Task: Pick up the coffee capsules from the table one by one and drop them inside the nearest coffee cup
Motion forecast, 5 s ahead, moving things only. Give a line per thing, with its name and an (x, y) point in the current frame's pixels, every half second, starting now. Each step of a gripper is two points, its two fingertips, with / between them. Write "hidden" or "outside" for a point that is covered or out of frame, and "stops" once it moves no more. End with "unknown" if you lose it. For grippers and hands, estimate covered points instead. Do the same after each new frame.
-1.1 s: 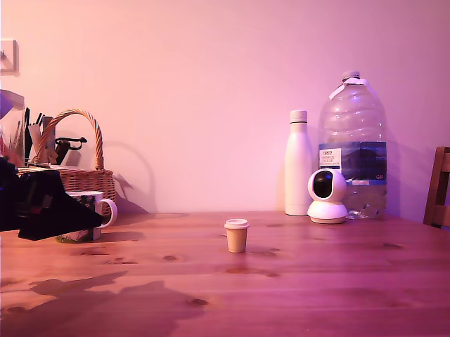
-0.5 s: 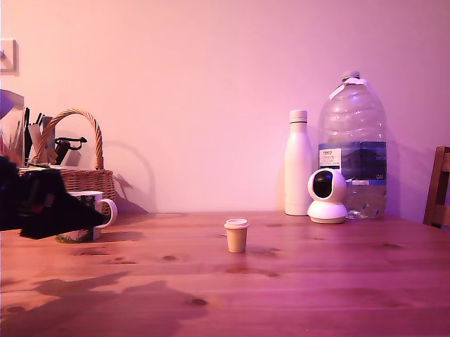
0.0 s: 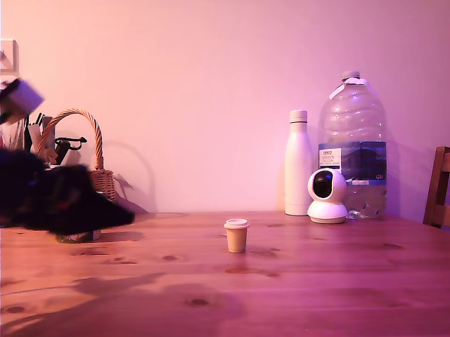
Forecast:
small tan cup-shaped capsule with white lid: (237, 235) (237, 235) (237, 235) (237, 235) (237, 235) (237, 235) (238, 235) (238, 236) (240, 228) (219, 194) (198, 160)
gripper: (105, 216)/(128, 217) (107, 223)/(131, 225) (142, 201)/(165, 201) (175, 222)/(198, 225) (207, 220)/(230, 222) (226, 237)/(250, 237) (234, 237)/(258, 237) (232, 241)/(247, 241) (235, 235)/(247, 235) (233, 230)/(246, 230) (207, 184)/(220, 183)

